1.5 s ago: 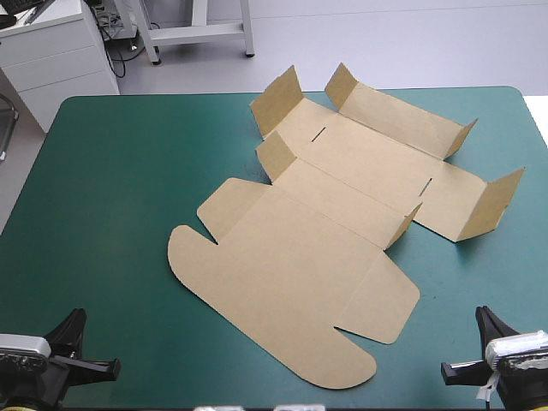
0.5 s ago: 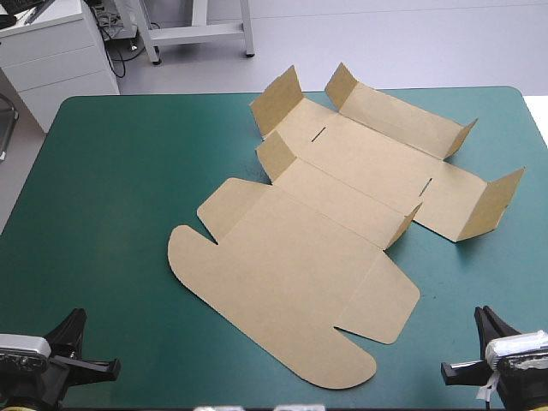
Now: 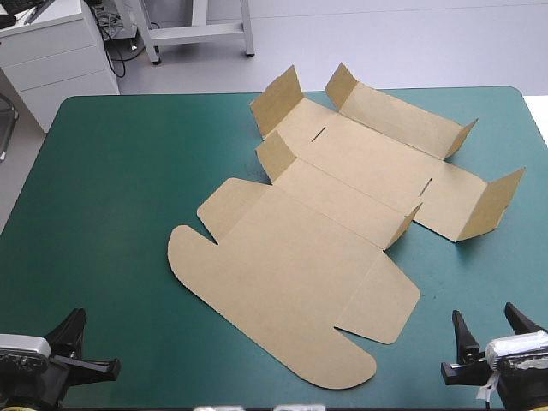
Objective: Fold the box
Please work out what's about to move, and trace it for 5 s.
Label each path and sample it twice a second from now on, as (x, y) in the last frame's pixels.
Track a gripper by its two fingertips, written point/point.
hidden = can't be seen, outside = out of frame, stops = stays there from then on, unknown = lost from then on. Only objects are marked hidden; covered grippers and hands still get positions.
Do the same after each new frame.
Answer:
brown cardboard box: (340, 223) (340, 223) (340, 223) (340, 223) (338, 223) (328, 222) (319, 234) (310, 247) (300, 255) (289, 262) (279, 268)
right gripper: (456, 311)/(509, 303) (440, 258)/(465, 249) (425, 204)/(422, 194) (421, 231)/(394, 204) (402, 231)/(391, 223) (396, 222)/(393, 220) (372, 201)/(371, 198) (348, 179)/(349, 175) (324, 181)/(325, 176) (300, 186)/(302, 181) (278, 187)/(280, 181)

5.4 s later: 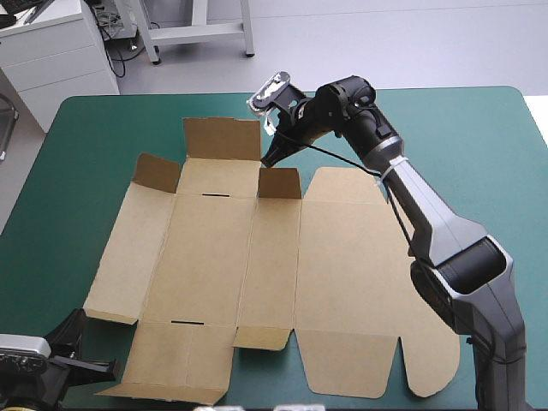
left gripper: (75, 309)/(82, 309) (75, 309)/(82, 309) (75, 309)/(82, 309) (74, 309)/(82, 309) (69, 309)/(85, 310) (42, 301)/(84, 302) (20, 254)/(50, 259) (85, 222)/(90, 246) (97, 240)/(105, 255) (105, 258)/(119, 259) (115, 263)/(127, 260)
right gripper: (271, 164)/(283, 146) (335, 172)/(344, 158) (407, 246)/(412, 240) (434, 276)/(440, 271) (454, 305)/(460, 301) (446, 327)/(452, 322) (443, 332)/(449, 327) stops

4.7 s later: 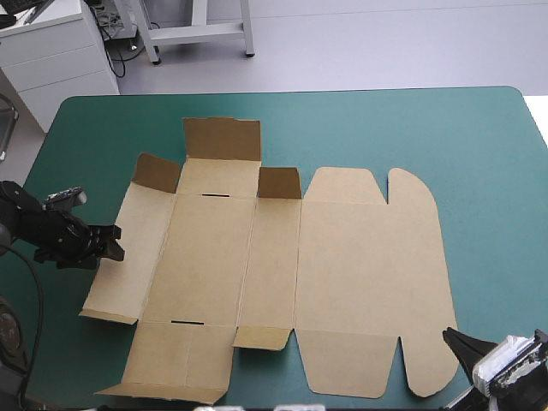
brown cardboard box: (279, 268) (282, 268) (285, 268) (289, 268) (290, 268) (270, 251) (288, 258) (299, 264) (297, 267) (296, 271) (297, 277)
left gripper: (109, 262)/(123, 259) (120, 263)/(130, 261) (131, 265)/(137, 263) (157, 270)/(163, 269) (141, 280)/(146, 280) (125, 248)/(129, 247) (173, 199)/(177, 201) (207, 168)/(211, 170) (216, 167)/(219, 166) (225, 167)/(227, 162) (236, 184)/(237, 178)

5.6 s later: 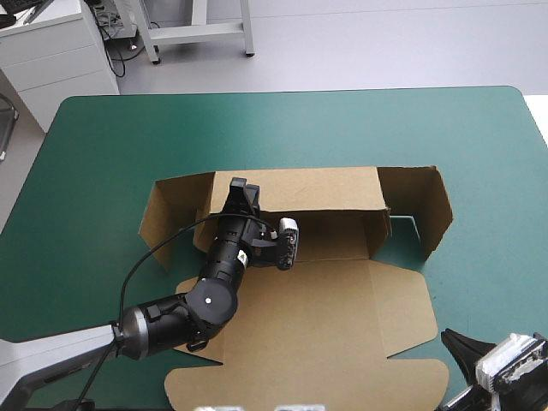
left gripper: (241, 189)/(241, 183) (245, 189)/(246, 183) (247, 182)/(247, 176) (250, 176)/(251, 170) (252, 176)/(253, 170) (252, 176)/(253, 170) (252, 176)/(253, 170) (252, 176)/(253, 170) (250, 177)/(251, 171) stops
right gripper: (441, 333)/(447, 329) (447, 310)/(452, 305) (441, 228)/(442, 221) (419, 151)/(418, 144) (416, 146)/(416, 140) (414, 172)/(413, 166) (409, 200)/(408, 194) (391, 227)/(388, 221) (371, 234)/(368, 227) (363, 228)/(363, 220) (358, 216)/(367, 209)

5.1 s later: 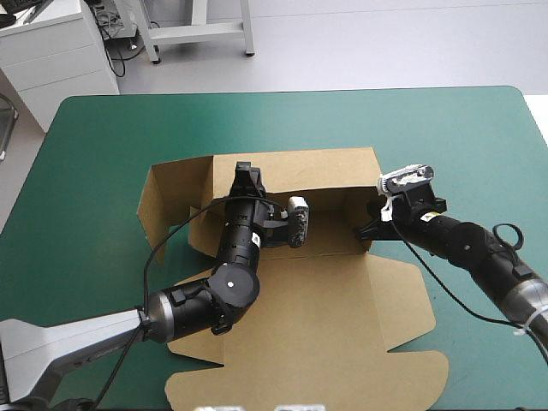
brown cardboard box: (293, 273) (299, 276) (297, 267) (290, 263) (289, 263) (288, 264) (290, 268) (298, 281) (300, 293) (304, 291) (304, 290)
left gripper: (248, 173)/(249, 167) (259, 179)/(263, 161) (271, 195)/(275, 176) (260, 208)/(261, 201) (177, 185)/(179, 176) (114, 183)/(114, 169) (99, 211)/(92, 192) stops
right gripper: (358, 215)/(367, 207) (357, 213)/(365, 207) (353, 197)/(361, 191) (349, 192)/(357, 186) (348, 192)/(356, 186) (348, 192)/(355, 186) (355, 193)/(362, 188) (372, 203)/(380, 201) (371, 212)/(379, 210) (361, 198)/(373, 196) (356, 195)/(380, 191)

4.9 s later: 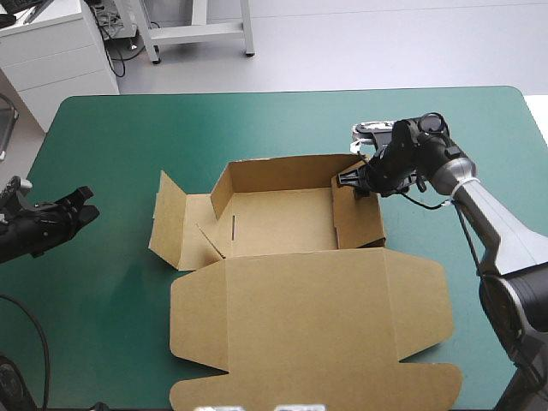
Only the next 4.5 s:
brown cardboard box: (304, 290) (304, 290) (304, 290) (304, 290) (305, 290) (296, 269) (287, 248) (283, 242) (291, 245) (310, 246)
left gripper: (98, 211)/(93, 192) (99, 207)/(91, 188) (99, 210)/(92, 190) (98, 210)/(92, 190) (98, 210)/(92, 190) (100, 210)/(94, 191) (102, 211)/(96, 192) (110, 220)/(105, 203) (135, 224)/(131, 210) (175, 216)/(172, 204)
right gripper: (355, 198)/(377, 194) (360, 180)/(397, 175) (370, 205)/(410, 201) (352, 222)/(393, 219) (366, 224)/(378, 221) (381, 204)/(391, 201) (395, 184)/(405, 181) (398, 176)/(408, 173) (393, 176)/(402, 173) (387, 174)/(396, 171)

